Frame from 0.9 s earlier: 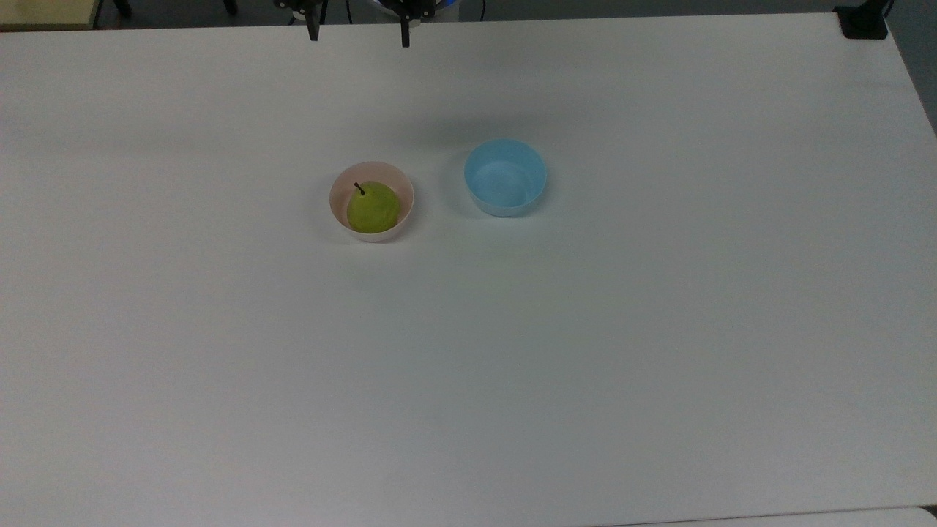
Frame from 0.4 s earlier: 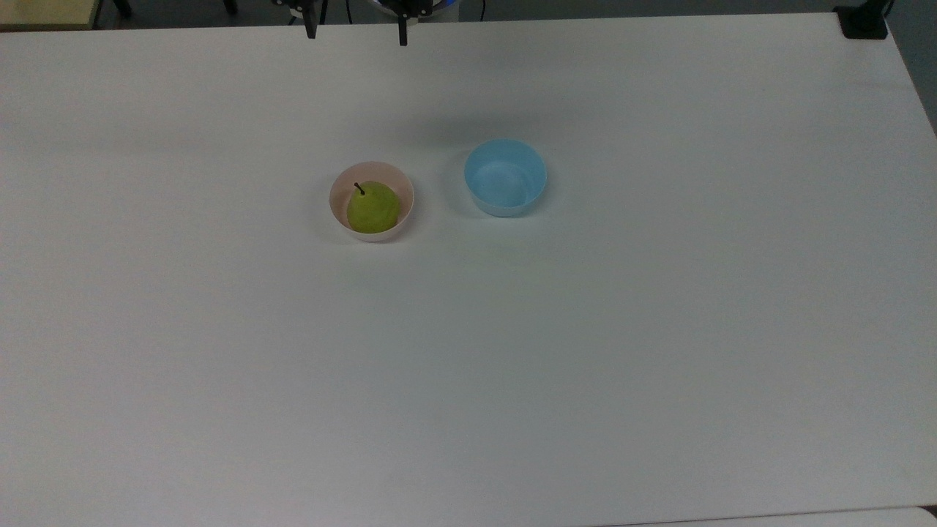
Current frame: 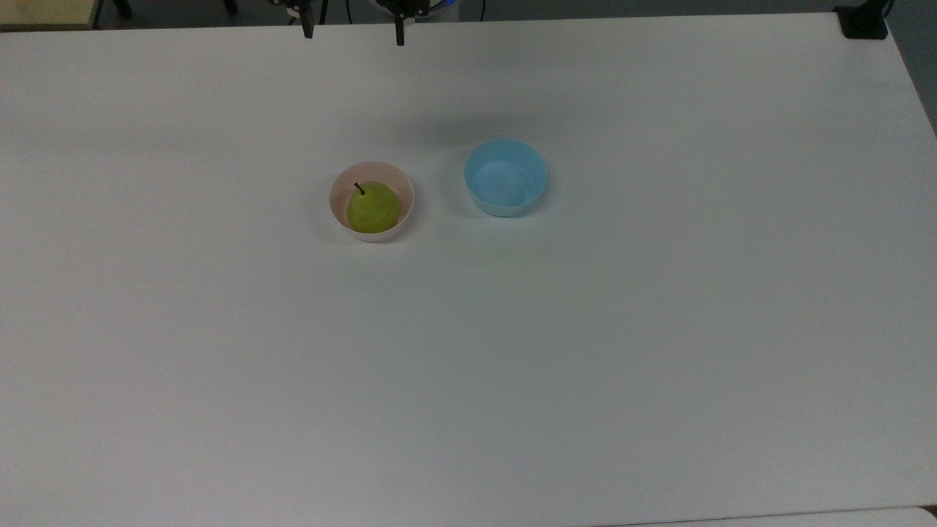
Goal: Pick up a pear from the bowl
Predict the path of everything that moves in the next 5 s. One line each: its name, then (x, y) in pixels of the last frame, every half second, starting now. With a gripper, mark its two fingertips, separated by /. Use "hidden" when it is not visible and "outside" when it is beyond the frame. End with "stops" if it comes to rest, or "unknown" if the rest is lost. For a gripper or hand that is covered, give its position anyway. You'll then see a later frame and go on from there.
green pear: (373, 208) (373, 208) (373, 208) (373, 208) (373, 208) (373, 208) (373, 208) (375, 208) (376, 208) (376, 208) (370, 183)
gripper: (313, 31)/(395, 37) (301, 31)/(383, 36) (277, 39)/(358, 41) (287, 80)/(362, 79) (300, 140)/(369, 137) (324, 176)/(386, 171) (335, 201)/(393, 195) (340, 206)/(393, 200) (352, 209)/(398, 204) (352, 209)/(397, 203) (345, 179)/(392, 174)

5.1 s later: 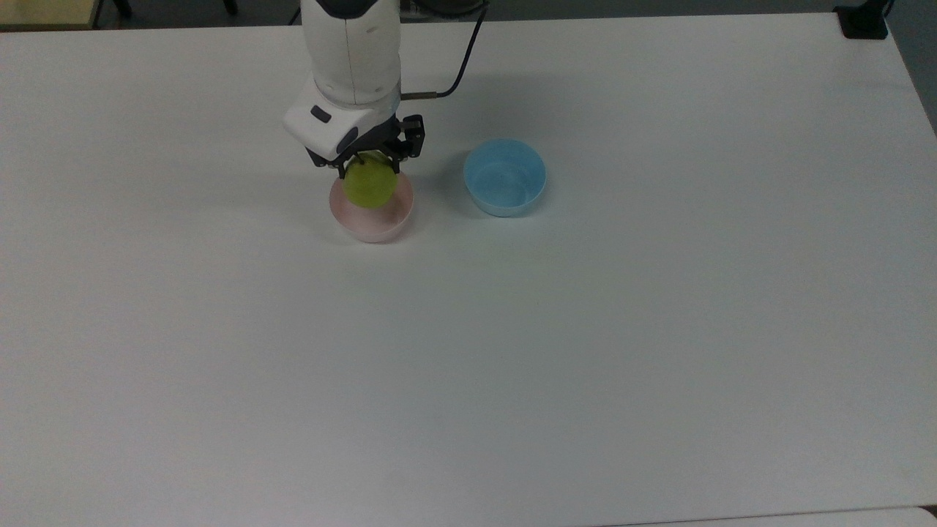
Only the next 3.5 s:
green pear: (369, 180) (333, 141) (243, 127) (217, 178) (218, 205) (219, 215) stops
gripper: (344, 174)/(391, 169) (308, 131)/(361, 129) (218, 121)/(272, 121) (192, 174)/(241, 175) (198, 210)/(246, 210) (189, 213)/(247, 215) (190, 176)/(259, 176) (261, 127)/(336, 130)

